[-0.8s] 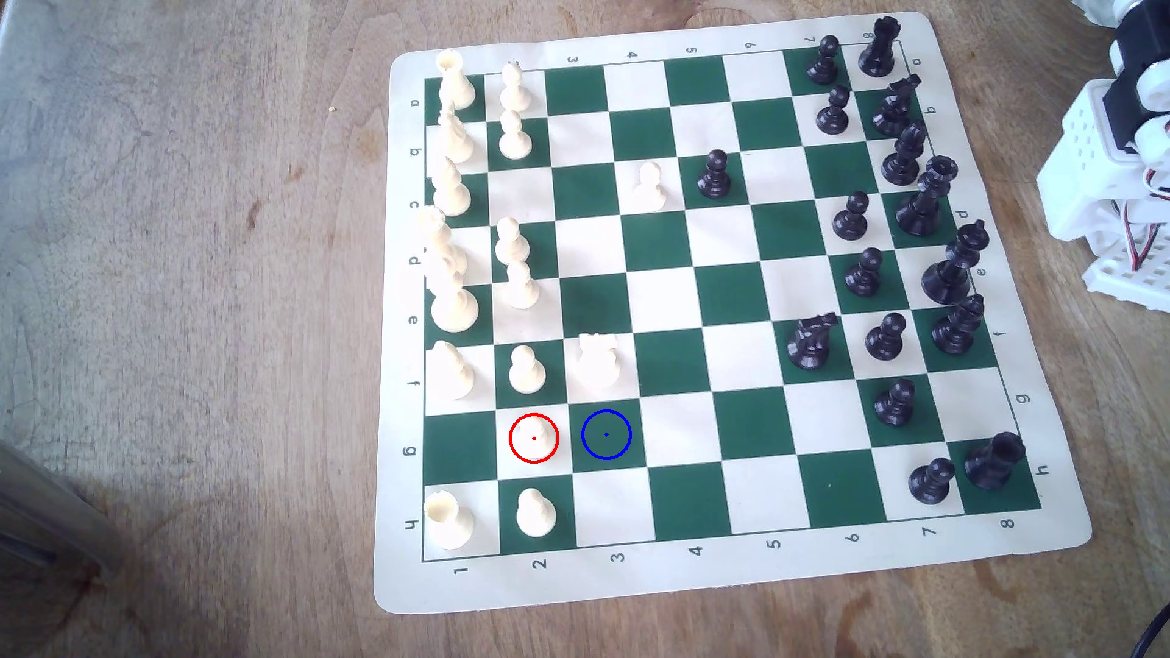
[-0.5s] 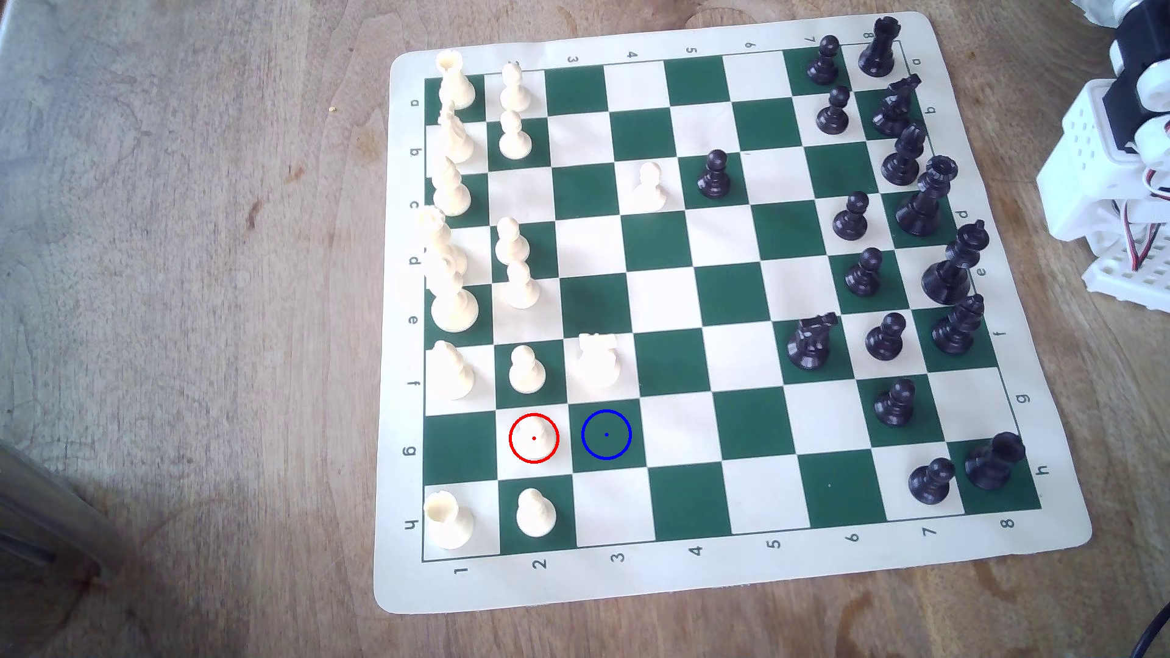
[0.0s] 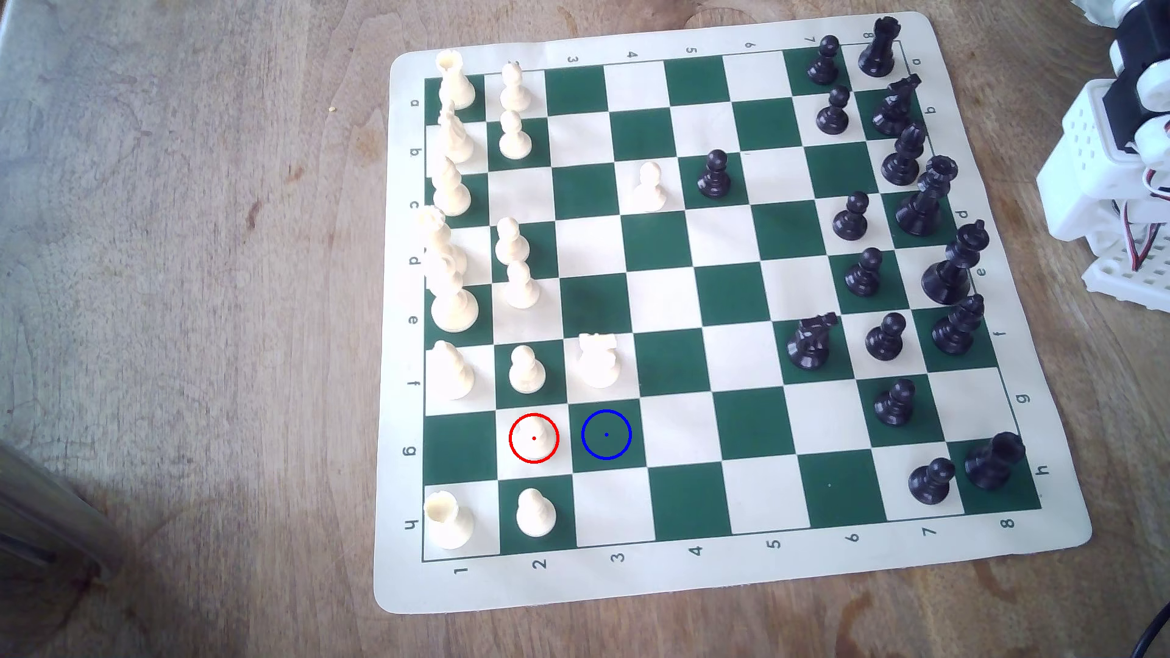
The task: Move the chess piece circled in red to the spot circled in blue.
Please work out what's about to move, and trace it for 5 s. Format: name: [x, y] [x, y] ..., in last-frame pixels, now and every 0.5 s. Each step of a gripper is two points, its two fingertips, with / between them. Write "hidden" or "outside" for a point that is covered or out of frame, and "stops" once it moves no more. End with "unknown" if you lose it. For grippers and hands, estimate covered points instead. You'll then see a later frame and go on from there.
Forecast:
white pawn: [532, 435] [532, 435] [532, 435] [532, 435] [532, 435] [532, 435] [532, 435] [532, 435] [532, 434] [534, 427] [537, 402]
gripper: outside outside [780, 109]/[797, 155] [700, 284]/[726, 332] [581, 323]/[591, 366] [538, 371]/[547, 413] [532, 398]/[542, 441] [530, 417]/[539, 454] [521, 418]/[530, 453] [521, 417]/[523, 427] [494, 410]/[496, 421]

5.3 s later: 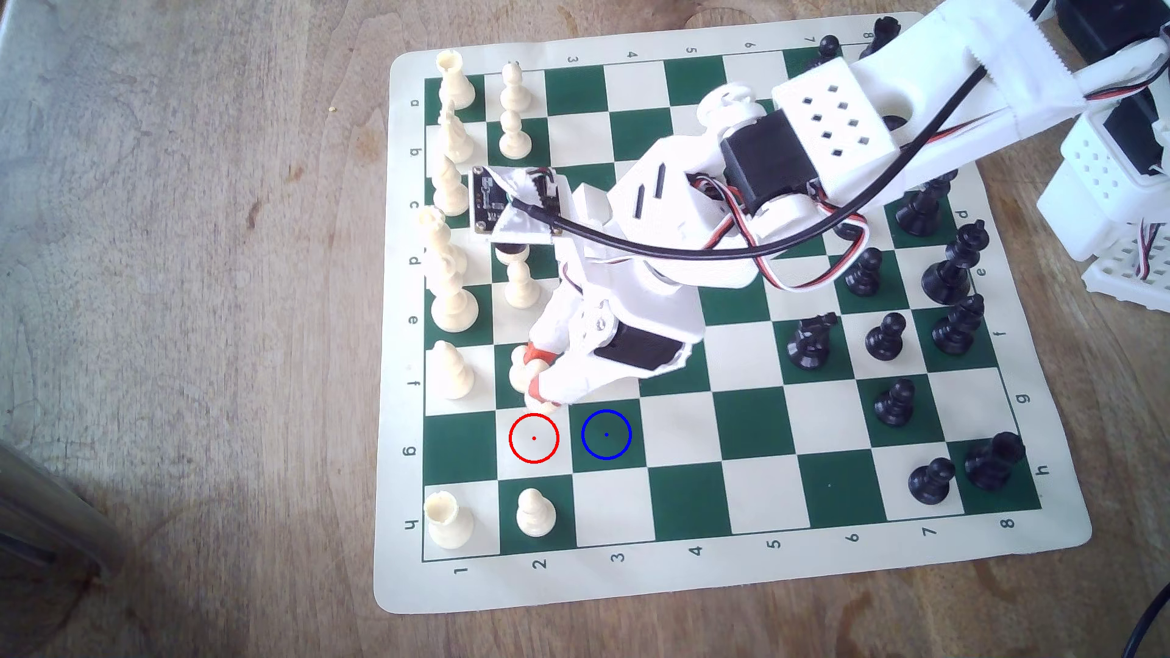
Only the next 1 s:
white pawn: [539, 387] [633, 408] [611, 419]
gripper: [527, 376]/[529, 387] [620, 397]/[624, 408] [599, 406]/[602, 416]

